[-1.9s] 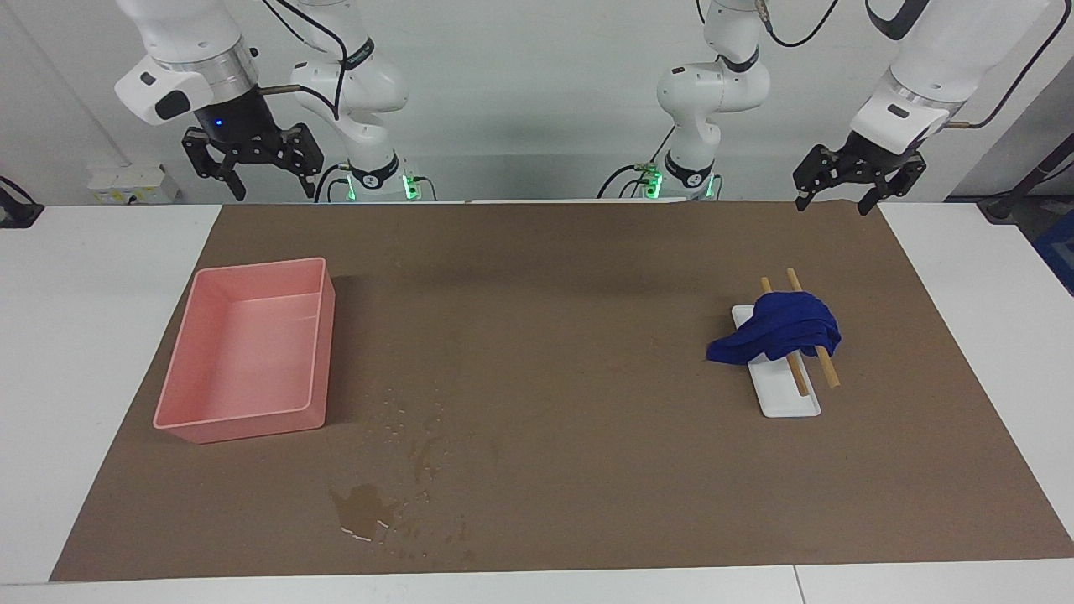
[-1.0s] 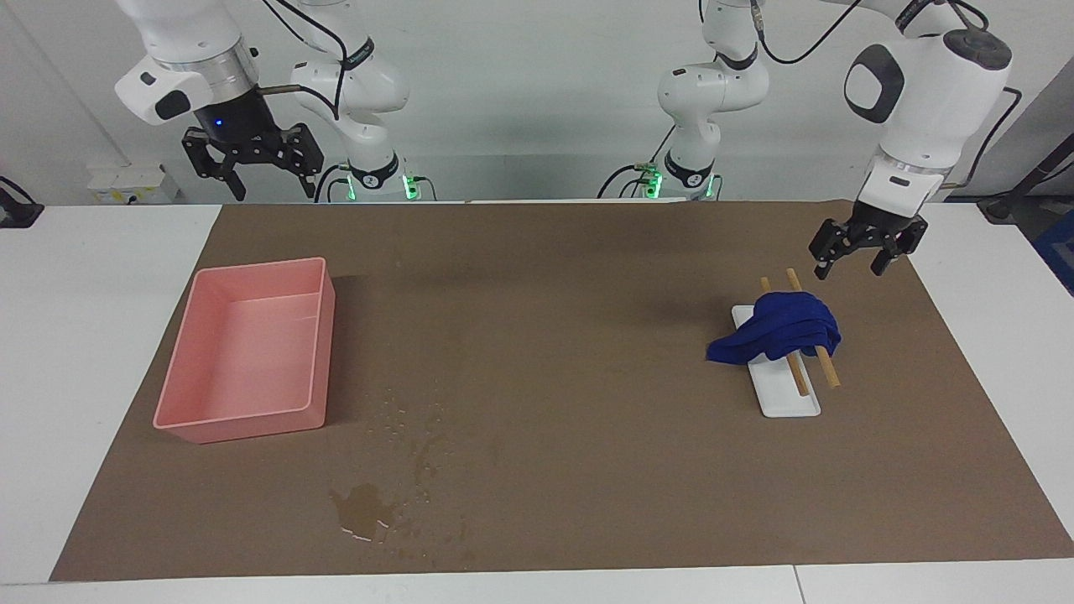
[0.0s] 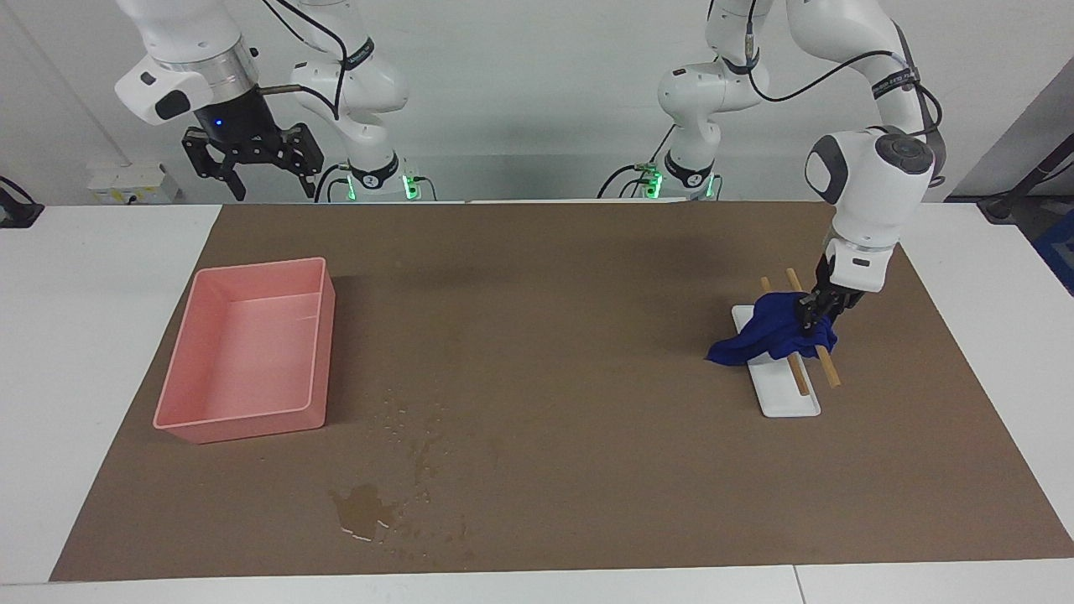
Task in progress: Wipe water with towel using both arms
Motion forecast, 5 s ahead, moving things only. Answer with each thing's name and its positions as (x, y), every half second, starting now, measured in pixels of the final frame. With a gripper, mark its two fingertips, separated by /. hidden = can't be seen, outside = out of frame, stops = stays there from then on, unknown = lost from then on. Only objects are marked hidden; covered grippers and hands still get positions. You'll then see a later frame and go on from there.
blue towel: (777, 329) (777, 329) (779, 329) (780, 329) (779, 330) (779, 330) (774, 322) (758, 305) (679, 276) (567, 250) (541, 244)
robot's left gripper: (808, 333)/(828, 325) (810, 332)/(825, 325) (824, 322)/(831, 319) (826, 320)/(829, 319) (813, 324)/(846, 310) (809, 323)/(828, 314) (819, 319)/(827, 315) (814, 294)/(817, 289) (714, 255)/(714, 251) (588, 228)/(588, 223) (567, 223)/(567, 218)

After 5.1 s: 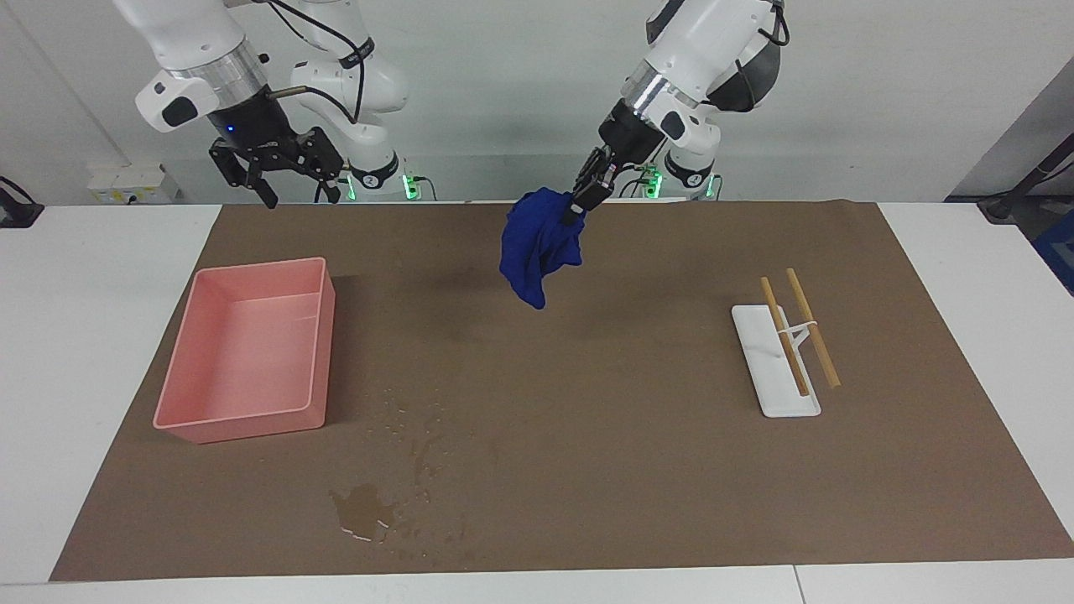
blue towel: (540, 243) (532, 239) (513, 234) (493, 230) (483, 231) (482, 230) (480, 228) (446, 228) (431, 270) (422, 337) (423, 402)
robot's left gripper: (565, 223)/(566, 218) (561, 221)/(561, 216) (538, 211)/(538, 207) (514, 206)/(514, 202) (505, 207)/(504, 204) (503, 208)/(502, 205) (517, 217)/(515, 205) (607, 257)/(617, 243) (679, 274)/(719, 262) (764, 233)/(818, 229) (779, 236)/(836, 235)
robot's right gripper: (277, 204)/(335, 199) (359, 209)/(379, 224) (448, 219)/(456, 247) (463, 219)/(474, 247) (483, 217)/(494, 238) (489, 229)/(491, 233) (484, 227)/(488, 231) (446, 226)/(452, 228) (418, 262)/(426, 262) (418, 348)/(425, 348) (413, 410)/(421, 409)

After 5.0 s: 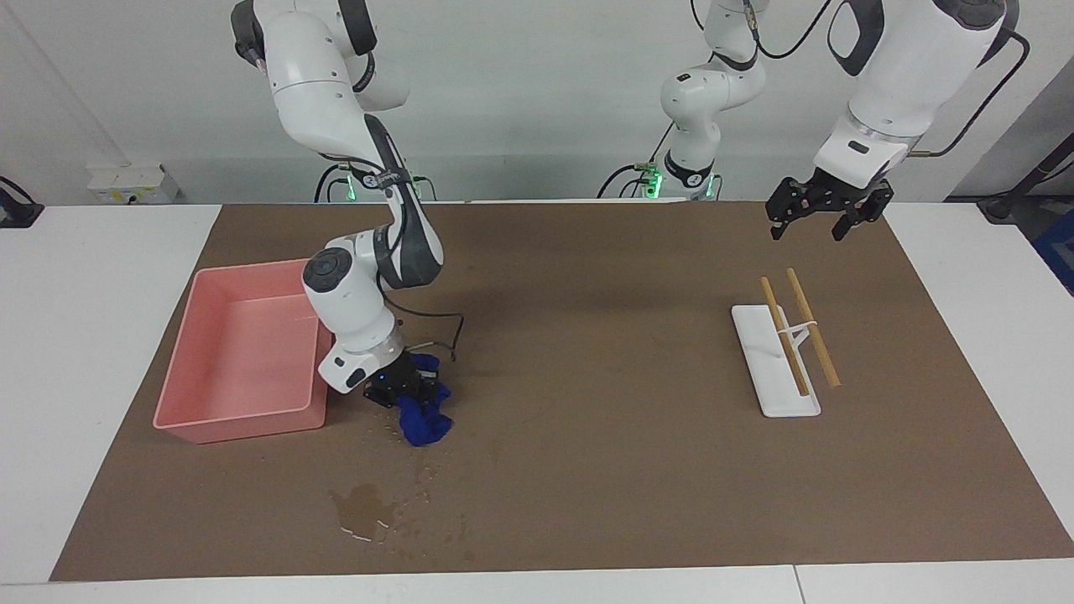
blue towel: (423, 406) (404, 444) (385, 481) (437, 471) (433, 471) (386, 489) (356, 505) (364, 500) (384, 469) (408, 414) (402, 370)
robot's right gripper: (413, 414)/(420, 413) (399, 462)/(407, 461) (367, 490)/(376, 488) (448, 472)/(455, 472) (422, 481)/(430, 480) (361, 498)/(369, 495) (330, 511)/(338, 507) (347, 499)/(356, 495) (377, 461)/(385, 459) (403, 408)/(410, 406) (395, 363)/(403, 362)

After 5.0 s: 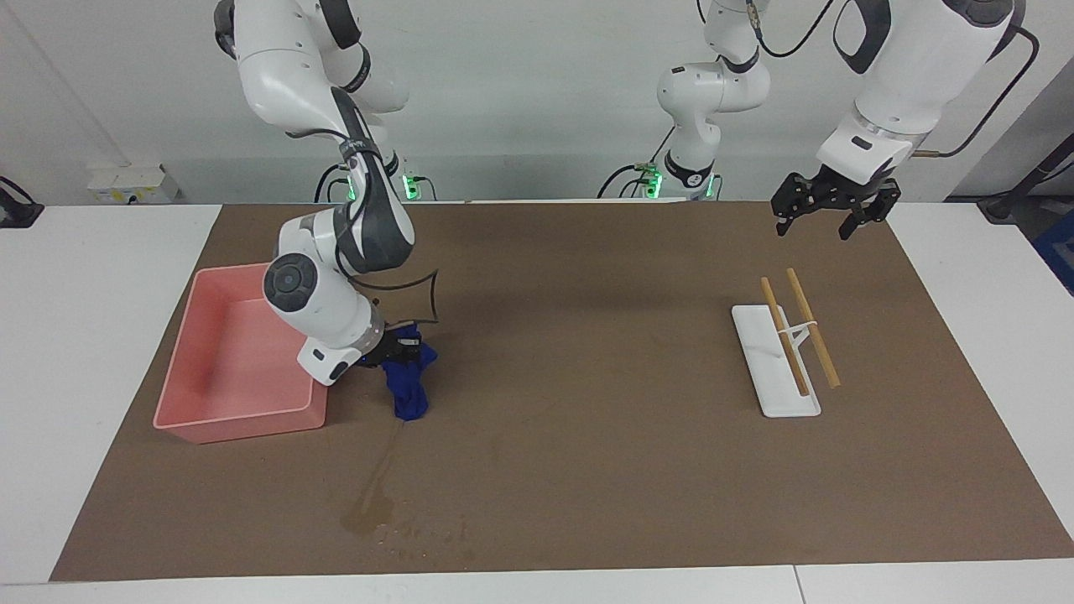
blue towel: (406, 372) (357, 339) (313, 321) (218, 311) (256, 360) stops
robot's right gripper: (399, 367)/(406, 365) (346, 331)/(354, 330) (304, 318)/(313, 317) (206, 300)/(218, 298) (177, 299)/(237, 286) (192, 193)/(263, 186) (236, 188)/(302, 183) (239, 206)/(307, 199) (260, 209)/(327, 205) stops

